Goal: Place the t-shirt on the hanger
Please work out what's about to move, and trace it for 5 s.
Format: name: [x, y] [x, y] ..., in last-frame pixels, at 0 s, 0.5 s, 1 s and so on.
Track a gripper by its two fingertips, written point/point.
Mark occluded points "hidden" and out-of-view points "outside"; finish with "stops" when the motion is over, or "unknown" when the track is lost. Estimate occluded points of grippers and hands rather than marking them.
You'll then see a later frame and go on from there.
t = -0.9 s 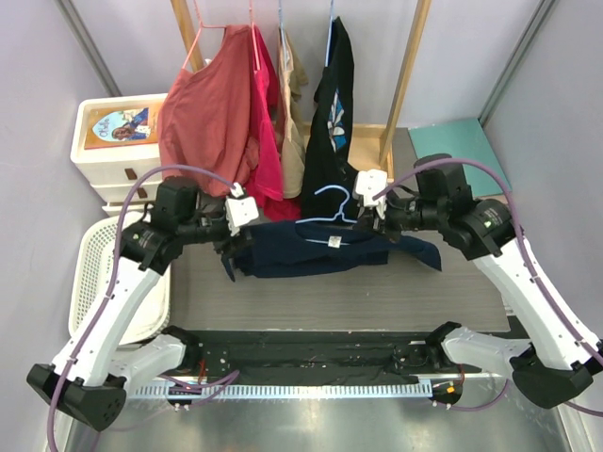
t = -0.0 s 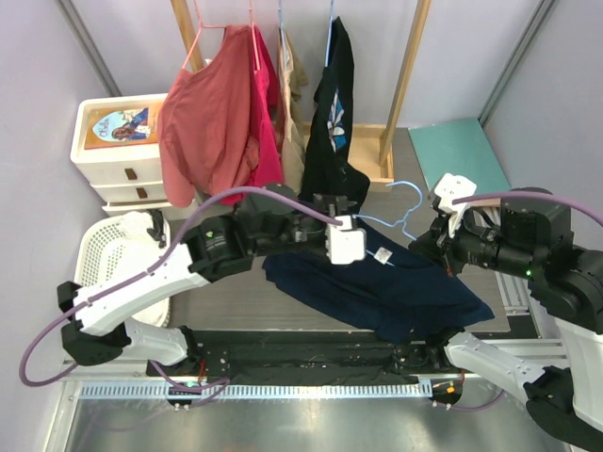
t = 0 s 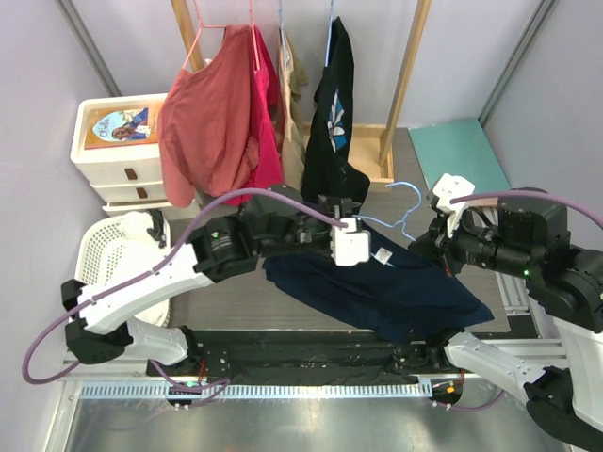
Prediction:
navy t-shirt: [377, 284] [378, 290] [373, 292] [368, 275] [385, 237] [409, 208] [414, 214] [391, 204] [385, 171] [384, 146] [384, 149]
light blue wire hanger: [396, 240] [387, 249] [382, 256] [393, 242] [421, 184] [460, 138] [454, 131] [407, 95] [400, 58] [399, 33] [397, 37]
robot's left gripper: [360, 206]/[361, 235] [385, 224]/[385, 224] [373, 236]/[373, 236] [374, 190]/[379, 227] [284, 158]/[310, 201] [266, 179]/[290, 217] [264, 178]/[288, 216] [263, 181]/[287, 219] [261, 187]/[284, 225] [254, 191]/[278, 228] [253, 196]/[276, 232]
robot's right gripper: [409, 243]/[409, 243] [396, 262]/[409, 246] [388, 289]/[390, 284] [394, 278]/[394, 278] [417, 213]/[417, 213] [443, 156]/[443, 156] [467, 166]/[467, 166] [396, 121]/[396, 121] [394, 56]/[394, 56] [388, 50]/[388, 50] [387, 48]/[387, 48]

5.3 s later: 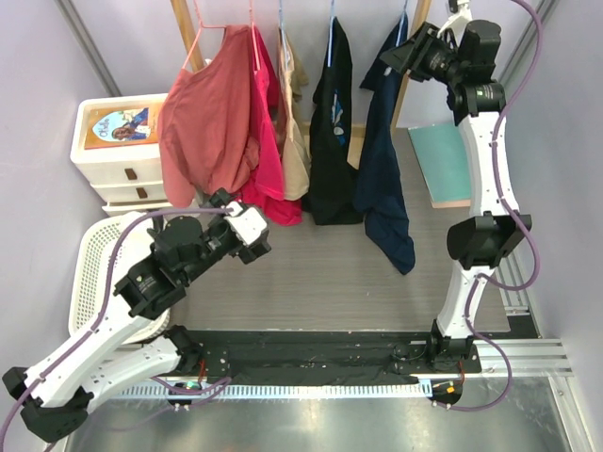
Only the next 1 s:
robot's left gripper: [242, 196]/[268, 229] [214, 196]/[247, 217] [188, 229]/[222, 231]
robot's right gripper: [381, 56]/[391, 60] [414, 88]/[450, 84] [386, 225]/[413, 215]

